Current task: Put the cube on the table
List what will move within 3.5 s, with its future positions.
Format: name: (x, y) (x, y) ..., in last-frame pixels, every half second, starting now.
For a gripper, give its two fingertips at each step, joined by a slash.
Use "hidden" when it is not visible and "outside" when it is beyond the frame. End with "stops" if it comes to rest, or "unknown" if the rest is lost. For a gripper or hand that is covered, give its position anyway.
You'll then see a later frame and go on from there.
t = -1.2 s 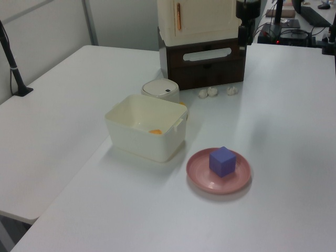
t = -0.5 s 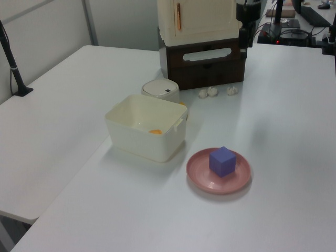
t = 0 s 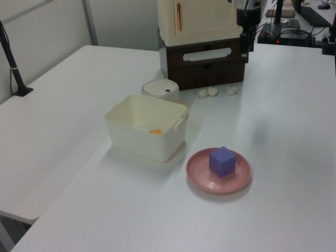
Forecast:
purple cube: (223, 162) (223, 162) (223, 162) (222, 162) (220, 159) (221, 138) (227, 111) (234, 121)
pink plate: (218, 171) (218, 171) (218, 171) (218, 171) (218, 170) (219, 167) (220, 164) (220, 164)
gripper: (251, 53)/(245, 63) (244, 86)/(249, 98) (236, 113)/(249, 125) (227, 140)/(241, 156) (221, 150)/(228, 163) (224, 131)/(228, 140) (231, 100)/(232, 112) (237, 69)/(232, 82)

